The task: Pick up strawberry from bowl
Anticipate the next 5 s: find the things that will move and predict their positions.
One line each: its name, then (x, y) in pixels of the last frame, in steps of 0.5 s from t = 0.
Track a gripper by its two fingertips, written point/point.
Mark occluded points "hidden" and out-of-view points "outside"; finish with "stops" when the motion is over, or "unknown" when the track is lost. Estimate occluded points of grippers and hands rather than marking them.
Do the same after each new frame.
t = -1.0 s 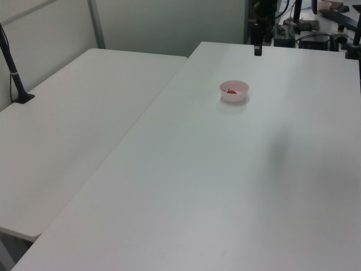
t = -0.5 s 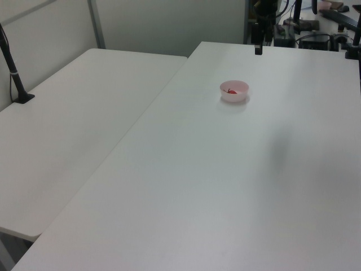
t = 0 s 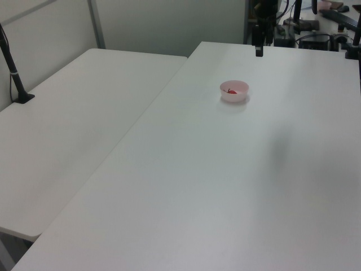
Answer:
red strawberry: (231, 94) (231, 94) (231, 94) (231, 94) (231, 94) (231, 94) (232, 93) (235, 91) (238, 85) (248, 73) (262, 68)
gripper: (269, 44)/(260, 56) (258, 51)/(248, 62) (247, 57)/(235, 66) (237, 76)/(228, 83) (240, 85)/(232, 91) (237, 87)/(230, 93) (239, 86)/(229, 94) (240, 90)/(231, 96) (239, 86)/(233, 90) (248, 71)/(243, 75) (263, 64)/(260, 69)

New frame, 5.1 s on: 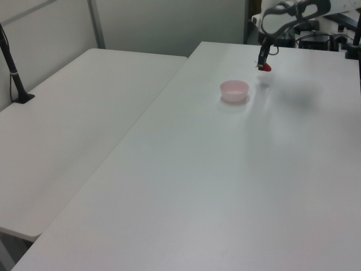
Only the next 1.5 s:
gripper: (263, 65)/(261, 70) (264, 61)/(261, 71) (247, 53)/(239, 64) (253, 48)/(242, 61)

